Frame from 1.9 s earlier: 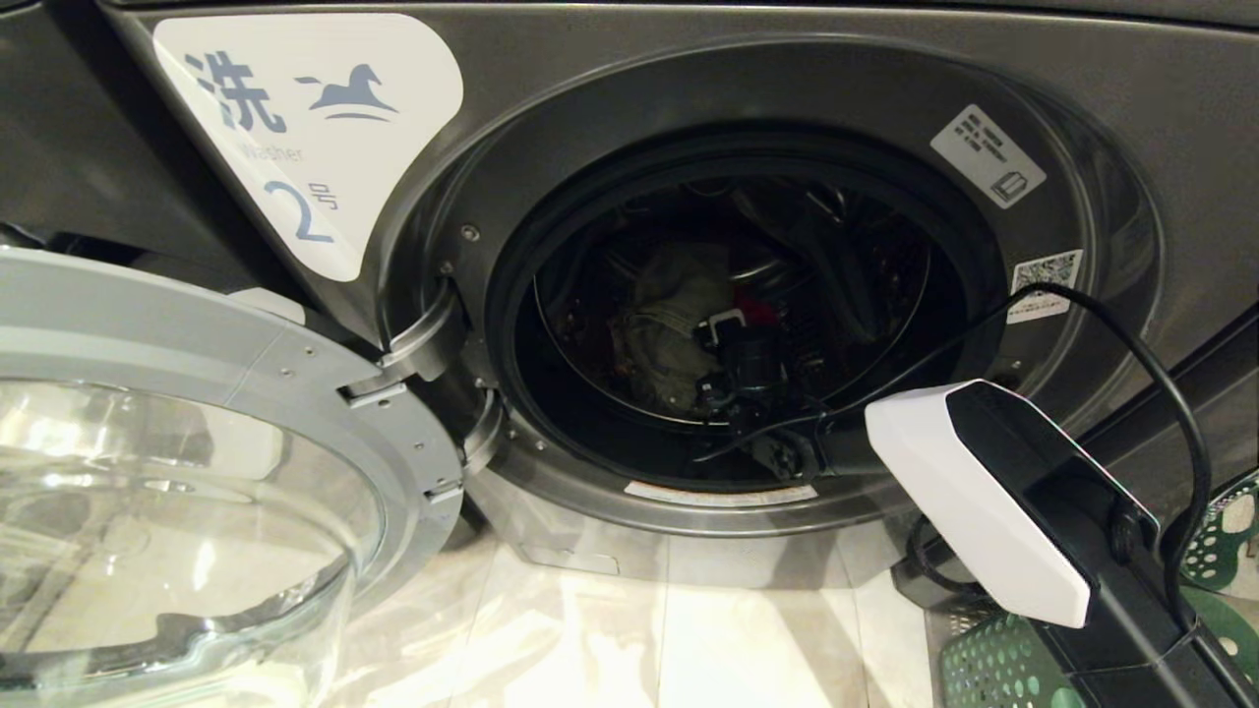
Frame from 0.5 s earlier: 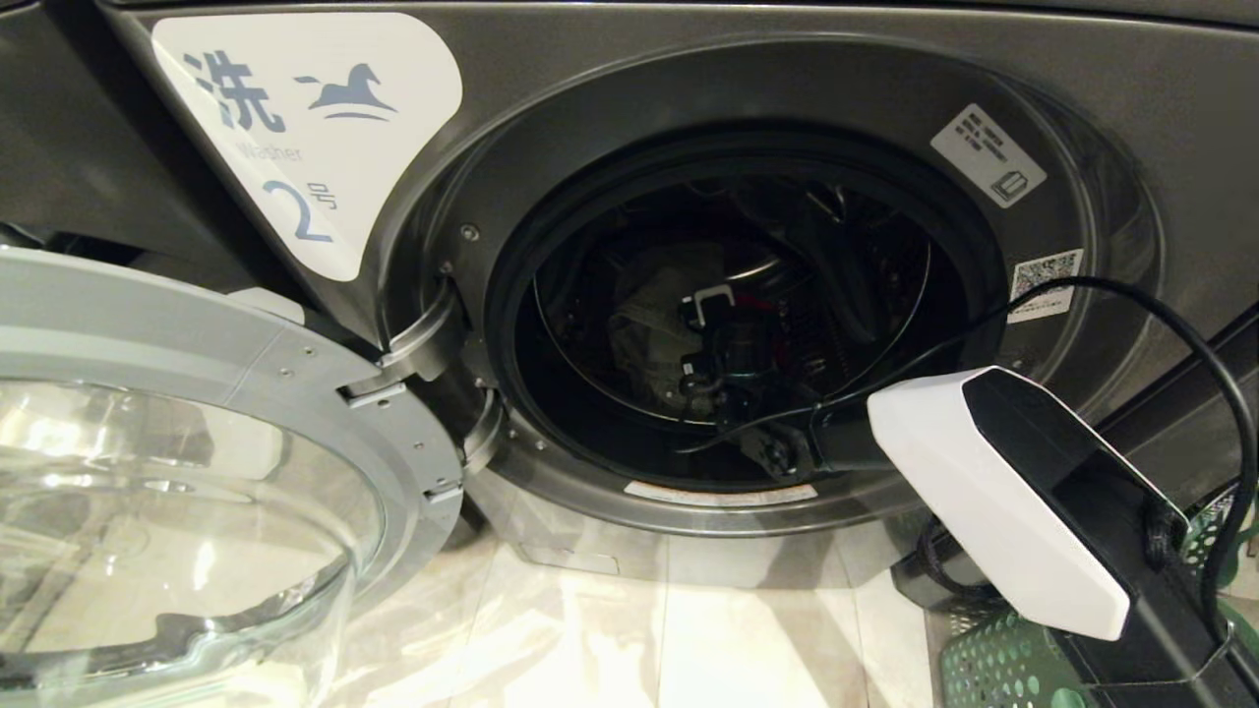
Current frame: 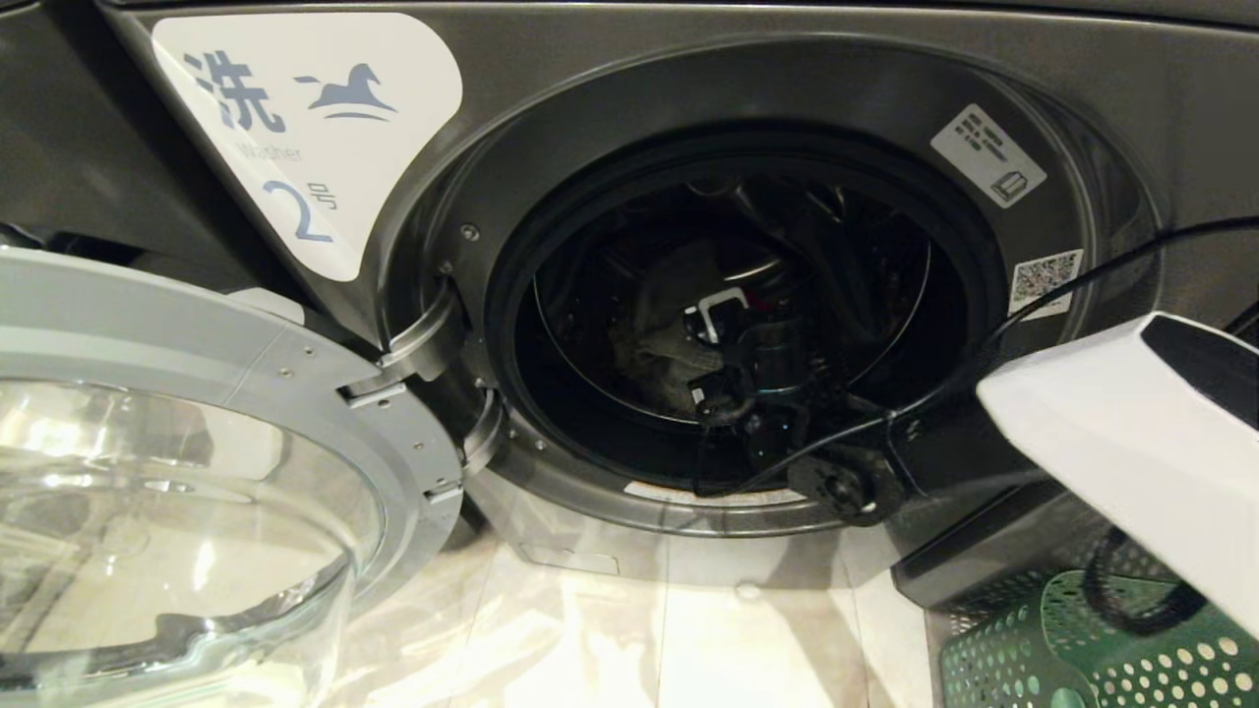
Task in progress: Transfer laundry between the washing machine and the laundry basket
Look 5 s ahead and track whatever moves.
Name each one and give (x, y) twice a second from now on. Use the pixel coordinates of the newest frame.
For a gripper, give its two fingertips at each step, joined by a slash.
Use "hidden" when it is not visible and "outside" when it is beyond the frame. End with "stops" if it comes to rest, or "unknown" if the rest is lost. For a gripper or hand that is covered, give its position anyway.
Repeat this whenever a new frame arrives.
light grey denim shorts: (681, 326) (753, 370) (846, 429) (1014, 546) (1058, 560) (1071, 573) (1092, 606) (994, 602) (933, 585) (877, 584) (822, 586)
yellow shirt: hidden hidden (681, 354) (664, 355) (567, 372) (403, 410) (356, 427) stops
pink-red garment: (740, 330) (740, 330) (740, 330) (722, 332) (625, 342) (462, 361) (415, 374) stops
right gripper: (689, 346)/(706, 338) (828, 361)/(843, 351) (948, 374)/(962, 362) outside outside outside outside (1121, 507)/(1133, 494) (996, 473)/(1008, 459) (966, 477)/(996, 448) (952, 488)/(1003, 441)

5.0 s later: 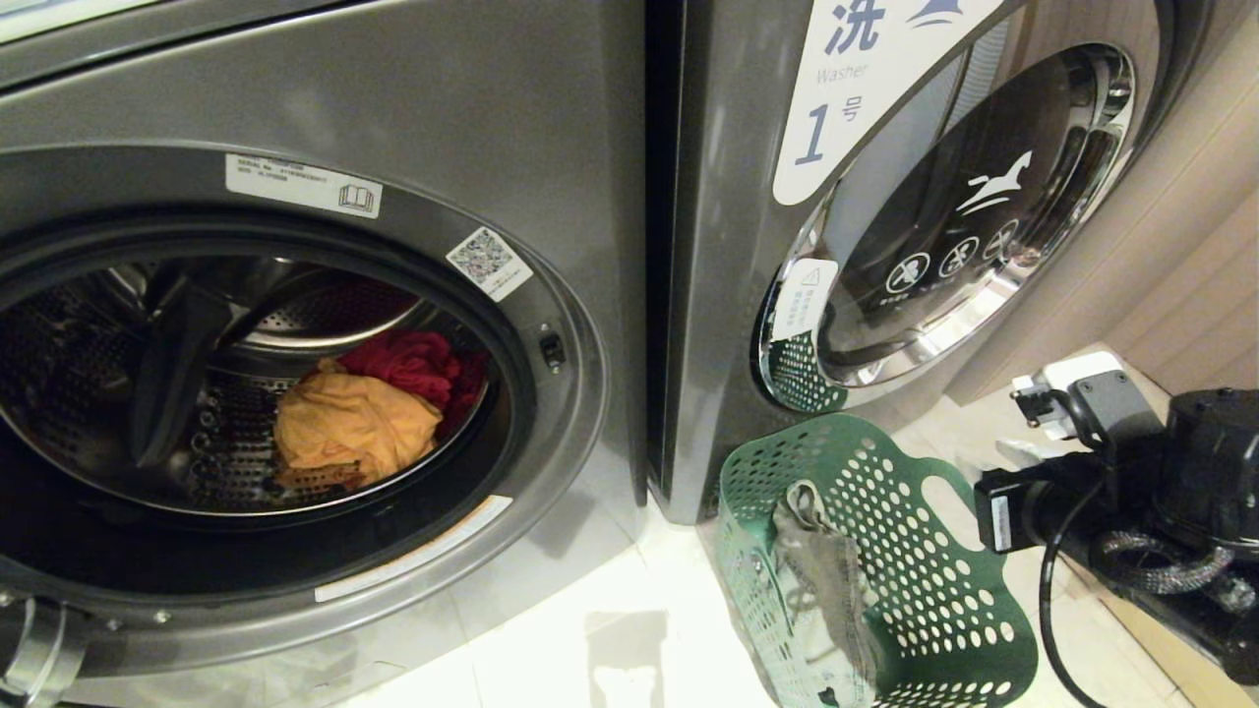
light grey denim shorts: (822, 586) (830, 597) (950, 628) (1039, 659) hidden hidden hidden hidden hidden hidden hidden
yellow shirt: (356, 427) (367, 419) (521, 376) (681, 361) (801, 368) (809, 369) (817, 371) (822, 372) stops
pink-red garment: (415, 374) (426, 370) (577, 341) (738, 340) (862, 352) (872, 354) (881, 355) stops
right gripper: (952, 488)/(1003, 441) (1006, 491)/(1003, 452) (1011, 498)/(1012, 470) (1014, 505)/(1023, 487) (996, 498)/(1009, 482) (941, 468)/(955, 454) (885, 439)/(901, 426) (846, 400)/(866, 388) (836, 368)/(859, 347) (827, 370)/(849, 336) (824, 380)/(845, 337)

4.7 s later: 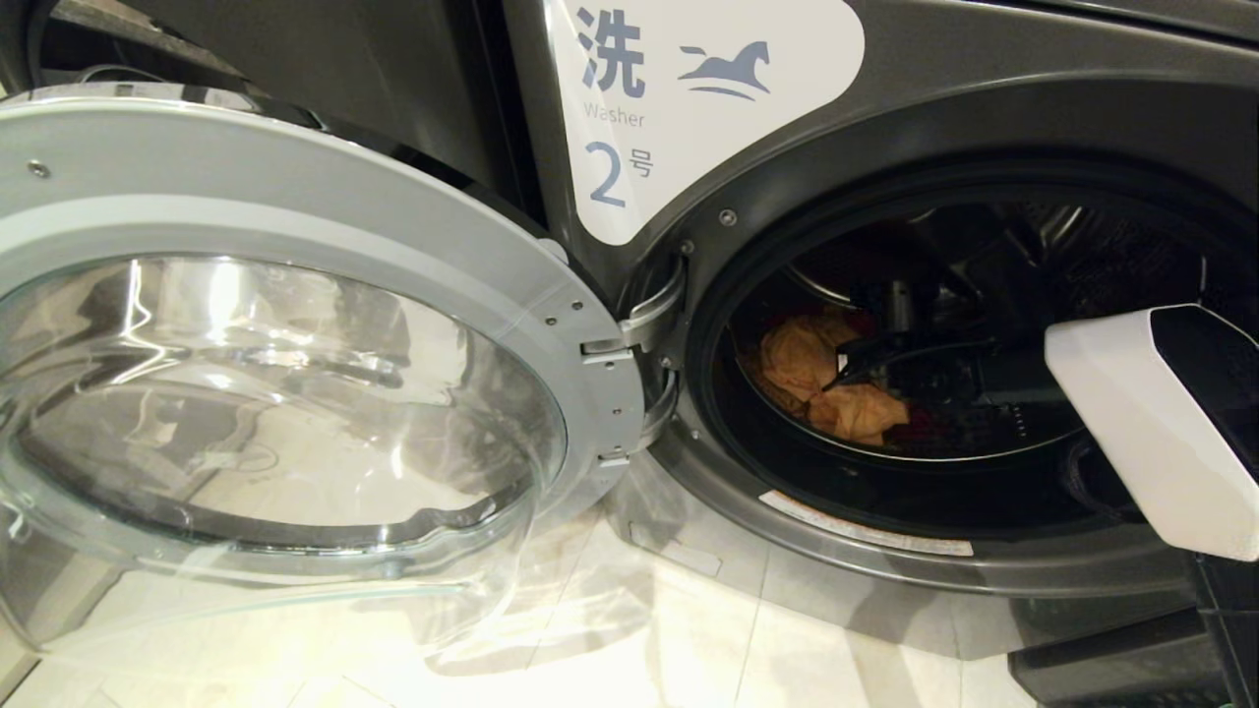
yellow shirt: (826, 378) (826, 377) (826, 375) (824, 374) (826, 374) (830, 374) (826, 373) (817, 368) (832, 387) (887, 416) (948, 447)
pink-red garment: (887, 362) (885, 362) (882, 361) (870, 355) (852, 344) (850, 342) (846, 337) (855, 353) (866, 361) (916, 373) (973, 386)
right gripper: (824, 376)/(846, 336) (824, 384)/(845, 337) (825, 391)/(845, 339) (827, 391)/(852, 341) (834, 381)/(852, 354) (840, 373)/(852, 357) (835, 359)/(847, 344) (823, 350)/(837, 337) (848, 360)/(862, 348) (929, 385)/(944, 374) (1017, 412)/(1033, 401)

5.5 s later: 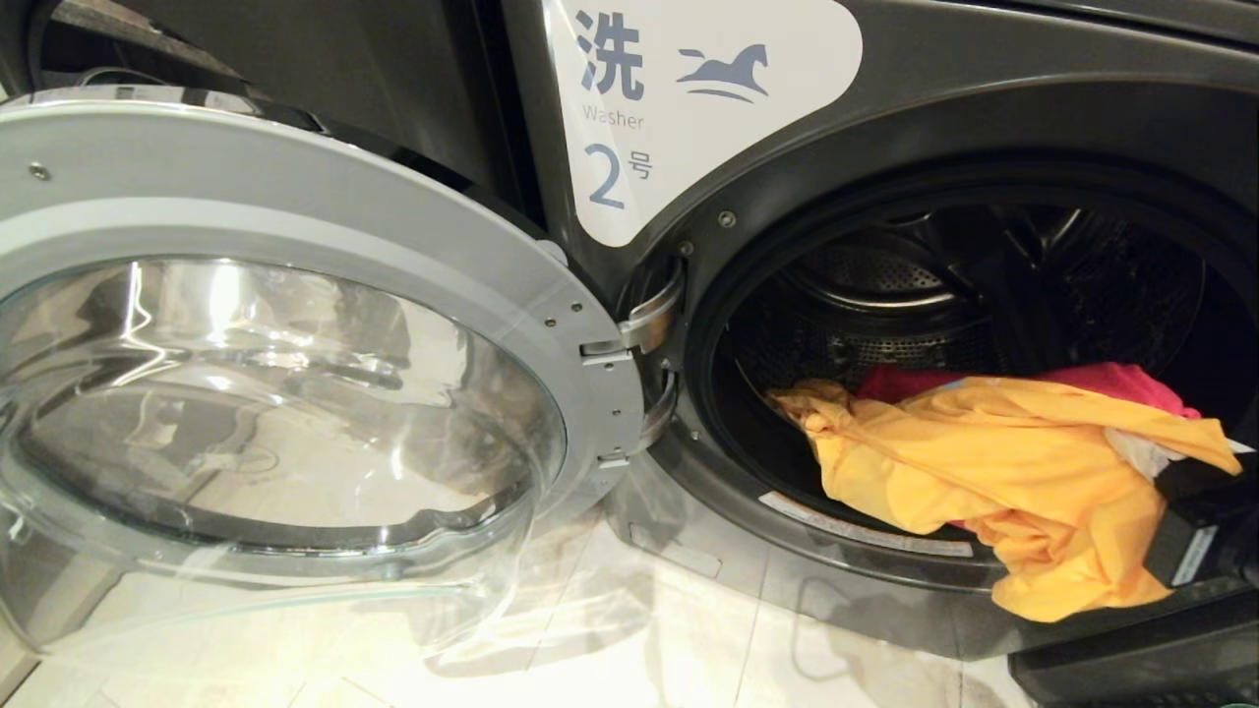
light grey denim shorts: hidden hidden hidden hidden (952, 655) (952, 655) (952, 655) (952, 655) (952, 655) (872, 619) (833, 601)
yellow shirt: (1013, 480) (1066, 531) (1054, 539) (1050, 570) (1089, 575) (1115, 555) (1135, 519) (1144, 523) (1154, 530) (1141, 528) (1177, 561)
pink-red garment: (1033, 399) (1066, 432) (1043, 430) (953, 441) (942, 492) (998, 497) (1040, 452) (1059, 443) (1065, 447) (1048, 436) (1085, 488)
right gripper: (1111, 441)/(1129, 431) (1190, 501)/(1208, 490) outside outside outside outside outside outside outside outside outside

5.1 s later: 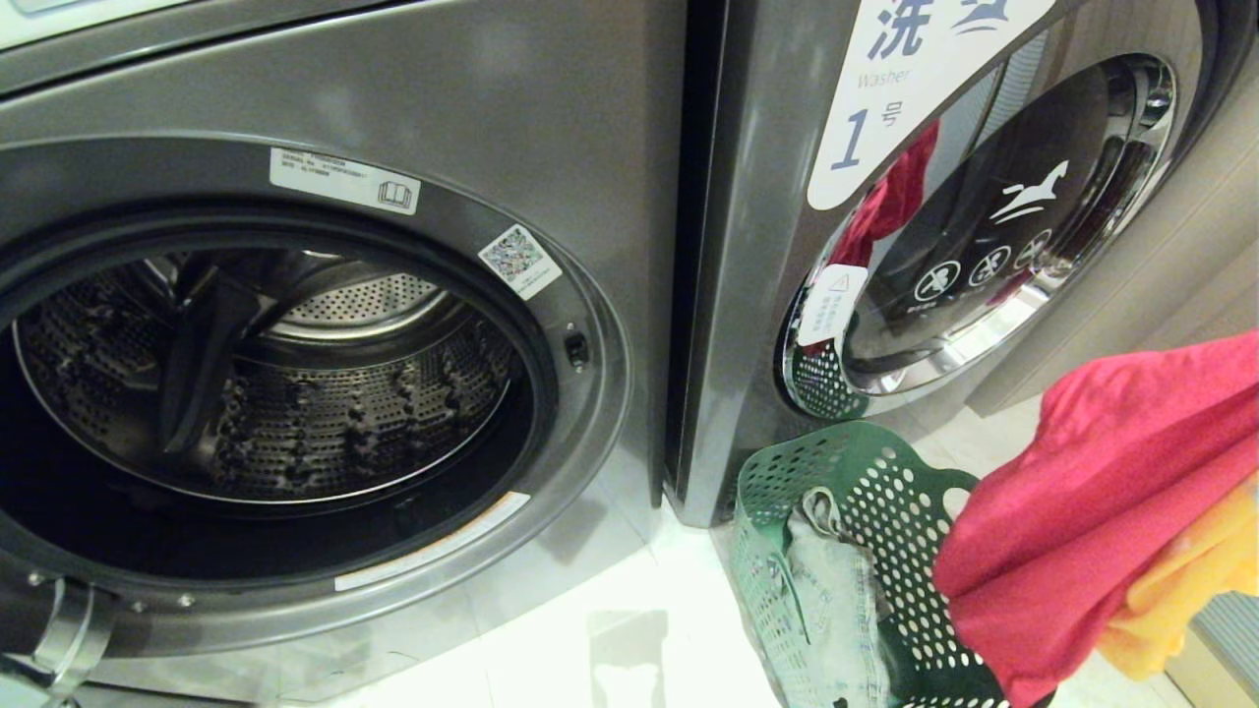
yellow shirt: (1184, 566) (1099, 533) (1064, 558) (1003, 541) (941, 569) (879, 597) (842, 614) (842, 614) (842, 614) hidden hidden
pink-red garment: (1092, 498) (981, 483) (949, 512) (910, 516) (895, 550) (880, 585) (871, 606) (871, 606) (871, 606) (954, 635) (1037, 663)
right gripper: outside outside (1141, 470)/(1152, 456) (1055, 457)/(1067, 443) (1032, 470)/(1047, 445) (1009, 484)/(1027, 447) (1014, 497)/(1034, 453) (1061, 510)/(1080, 464) (1108, 523)/(1127, 476) (1118, 524)/(1135, 487) (1129, 526)/(1143, 499)

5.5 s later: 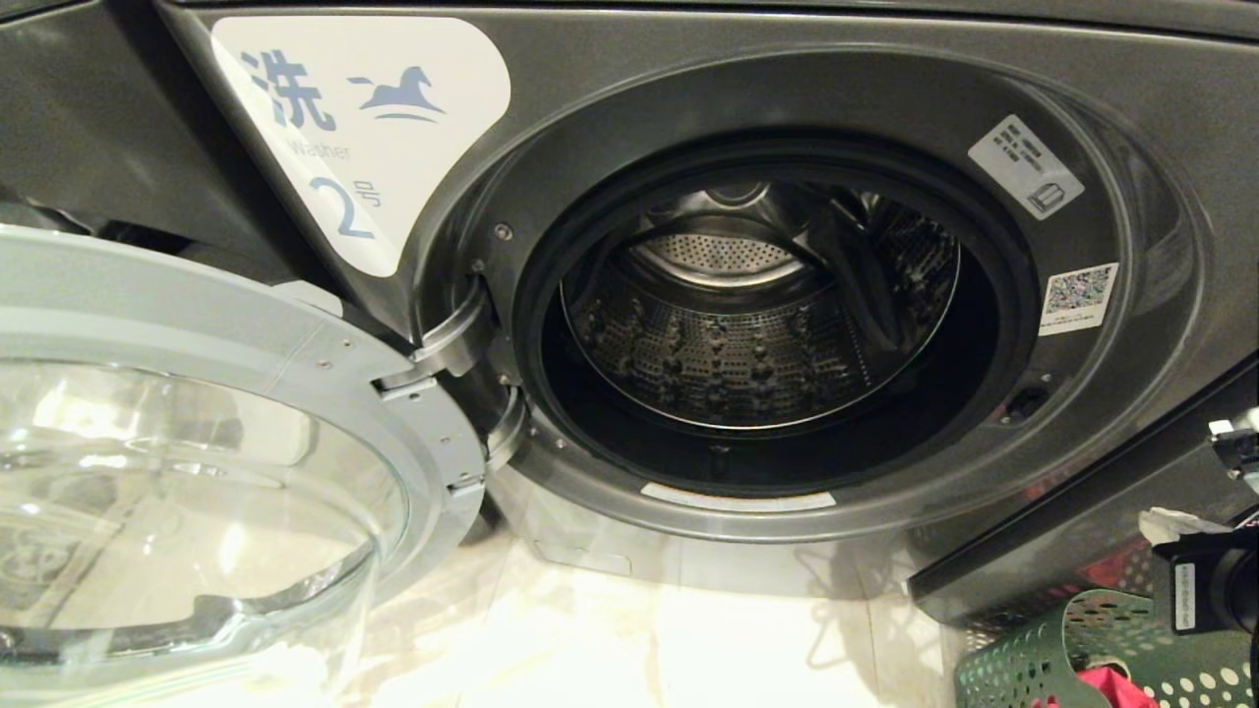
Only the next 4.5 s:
yellow shirt: hidden hidden (1070, 698) (1061, 669) (1058, 663) (1058, 663) (1058, 663) (1058, 663) (1055, 668) (1045, 682)
pink-red garment: (1113, 690) (1115, 689) (1101, 669) (1091, 647) (1090, 643) (1090, 643) (1090, 643) (1090, 643) (1086, 646) (1074, 655)
right gripper: (1139, 527)/(1151, 509) (1146, 534)/(1158, 517) (1169, 565)/(1180, 549) outside outside outside outside outside outside outside

